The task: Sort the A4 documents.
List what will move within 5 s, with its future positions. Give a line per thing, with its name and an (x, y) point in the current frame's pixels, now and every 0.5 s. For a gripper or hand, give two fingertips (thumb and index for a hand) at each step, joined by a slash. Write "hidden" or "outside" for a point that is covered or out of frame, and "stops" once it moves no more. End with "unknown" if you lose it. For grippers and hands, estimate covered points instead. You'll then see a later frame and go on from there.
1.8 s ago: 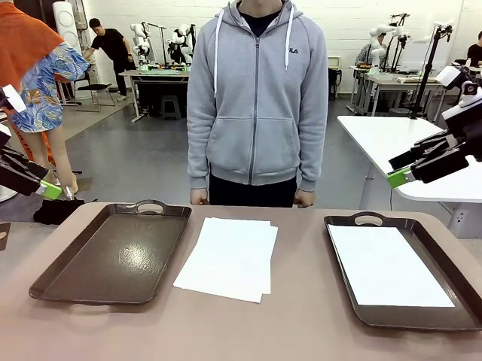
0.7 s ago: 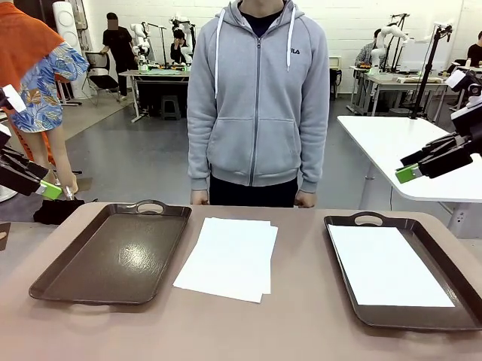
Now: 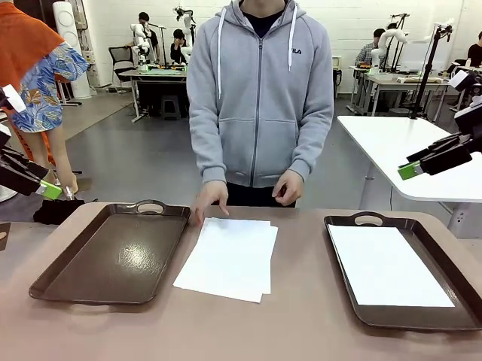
white A4 sheet: (229, 256) (229, 256) (225, 255) (212, 241) (238, 186) (247, 185) (245, 181) (243, 181) (246, 181) (245, 178) (247, 175)
hand on the left: (227, 215)/(201, 224) (226, 230)/(194, 236) (216, 226)/(201, 224) (197, 199)/(193, 202) (215, 170)/(209, 171) (221, 168)/(214, 171) (221, 169)/(213, 171) (216, 171)/(209, 174) (216, 171)/(209, 173) (218, 168)/(210, 171) (223, 164)/(214, 167)
hand on the right: (273, 196)/(277, 201) (271, 199)/(274, 203) (273, 199)/(276, 203) (276, 196)/(276, 202) (288, 153)/(279, 172) (282, 168)/(285, 174) (283, 168)/(286, 174) (279, 168)/(283, 173) (290, 172)/(293, 181) (389, 207)/(410, 218) (394, 209)/(417, 221)

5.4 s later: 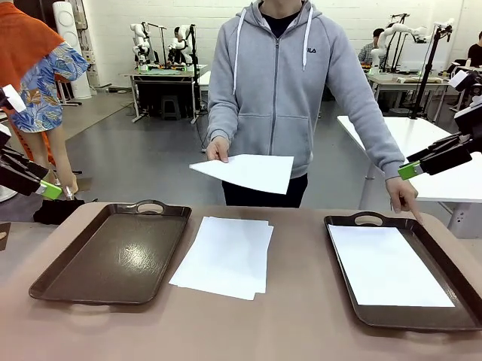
white A4 sheet: (249, 172) (245, 176) (244, 182) (240, 181) stops
hand on the left: (226, 162)/(218, 164) (221, 164)/(213, 167) (217, 170)/(209, 172) (213, 170)/(205, 172) (212, 169)/(204, 172) (213, 170)/(205, 172) stops
hand on the right: (398, 211)/(423, 223) (391, 212)/(416, 225) (388, 207)/(415, 219) (385, 205)/(411, 216) stops
robot's right gripper: (411, 163)/(402, 174) (411, 163)/(402, 174) (411, 163)/(402, 174) (411, 163)/(402, 174) (410, 163)/(401, 174) (376, 181)/(362, 183) (336, 200)/(322, 184) (304, 194)/(292, 168) (287, 202)/(276, 173) (277, 197)/(269, 165) (270, 196)/(265, 162)

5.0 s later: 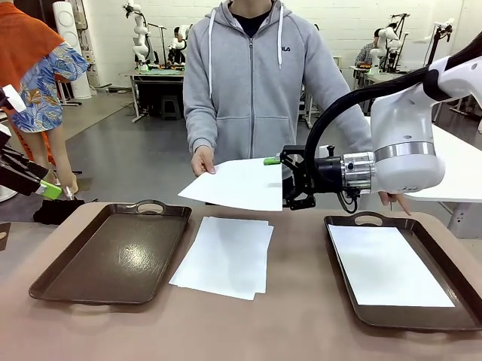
white A4 sheet: (239, 183) (240, 183) (241, 182) (240, 183) (239, 185) (246, 190) (249, 195) (249, 194) (255, 198) (266, 206) (289, 219)
hand on the left: (214, 173)/(205, 175) (213, 172)/(205, 175) (215, 171)/(206, 174) (214, 170)/(205, 174) (213, 169)/(205, 173) (207, 178)/(208, 184) (206, 202)/(200, 205) stops
robot's right gripper: (270, 196)/(265, 162) (265, 197)/(261, 167) (259, 190)/(257, 176) (259, 182)/(259, 182) (260, 182)/(260, 182) (259, 182)/(259, 182) (259, 182)/(259, 182) (259, 182)/(259, 182) (259, 182)/(259, 182) (262, 182)/(262, 182) (303, 206)/(303, 205)

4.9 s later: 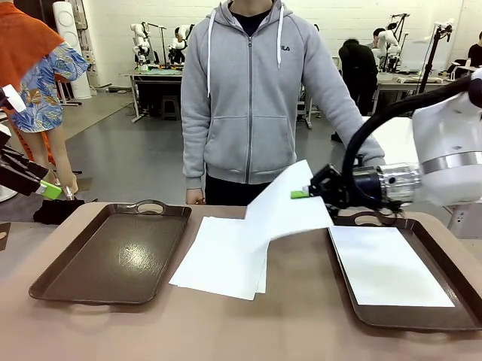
white A4 sheet: (274, 211) (339, 224) (361, 224) (365, 230) (372, 239) (380, 248) (382, 253) (385, 256) (388, 258) (391, 260) (393, 262)
hand on the right: (379, 206)/(402, 218) (380, 203)/(404, 215) (382, 200)/(406, 212) (382, 198)/(407, 210) stops
robot's right gripper: (292, 198)/(292, 197) (354, 213)/(354, 213) (368, 206)/(368, 206) (368, 211)/(368, 210) (386, 231)/(386, 231) (396, 243)/(396, 242) (399, 244)/(399, 244) (403, 251)/(403, 250) (404, 253)/(404, 253) (411, 259)/(406, 255) (421, 260)/(405, 251)

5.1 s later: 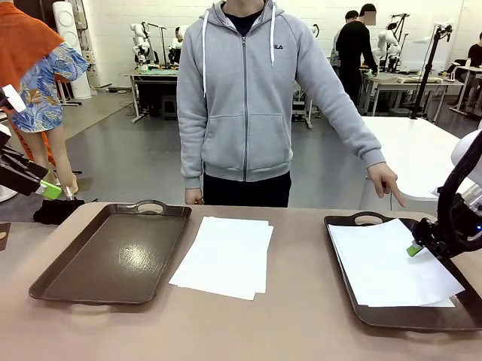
hand on the right: (381, 197)/(404, 207) (372, 192)/(390, 199) (363, 187)/(376, 191) (355, 181)/(361, 183) (307, 194)/(312, 199) (296, 202)/(301, 206) (293, 200)/(298, 205) (290, 201)/(294, 206) stops
robot's right gripper: (426, 261)/(408, 252) (447, 257)/(418, 245) (448, 255)/(419, 243) (448, 255)/(419, 243) (448, 255)/(419, 243) (448, 255)/(419, 243) (448, 216)/(425, 210) (408, 190)/(404, 192) (400, 175)/(405, 185) (402, 171)/(403, 181) (403, 168)/(404, 177)

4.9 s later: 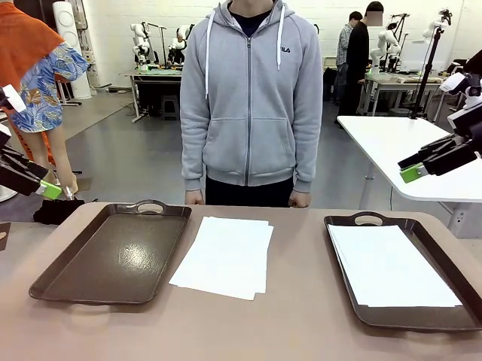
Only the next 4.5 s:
white A4 sheet: (225, 255) (225, 255) (225, 255) (225, 255) (225, 255) (225, 255) (223, 254) (225, 243) (239, 208) (252, 176)
hand on the left: (202, 204)/(197, 207) (202, 204)/(197, 207) (202, 204)/(197, 207) (202, 203)/(197, 206) (207, 186)/(203, 193) (225, 206)/(203, 215) (219, 223)/(203, 221) (213, 205)/(205, 204) (220, 181)/(212, 182) (227, 162)/(219, 165)
hand on the right: (290, 204)/(294, 207) (290, 204)/(294, 207) (291, 204)/(295, 207) (291, 204)/(295, 207) (292, 194)/(297, 198) (284, 183)/(289, 189) (285, 183)/(289, 188) (282, 187)/(286, 192) (283, 174)/(288, 179) (285, 161)/(291, 165)
robot's right gripper: (402, 168)/(403, 177) (408, 166)/(407, 174) (415, 165)/(410, 172) stops

